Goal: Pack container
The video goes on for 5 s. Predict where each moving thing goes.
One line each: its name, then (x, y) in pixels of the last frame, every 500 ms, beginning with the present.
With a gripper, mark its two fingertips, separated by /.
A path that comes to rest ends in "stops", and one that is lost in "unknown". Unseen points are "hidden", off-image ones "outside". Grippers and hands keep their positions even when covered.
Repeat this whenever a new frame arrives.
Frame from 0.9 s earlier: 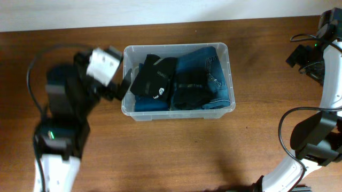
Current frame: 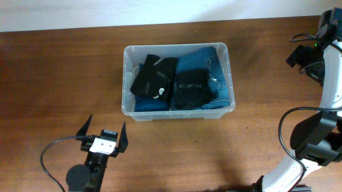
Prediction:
robot's right gripper: (293, 67)/(318, 84) (293, 67)/(318, 84) (293, 67)/(318, 84) (293, 67)/(318, 84) (275, 59)/(302, 73) (271, 48)/(310, 55) (259, 87)/(296, 82) (239, 111)/(269, 105) (230, 117)/(257, 110) (227, 120)/(253, 112) (227, 120)/(253, 112)

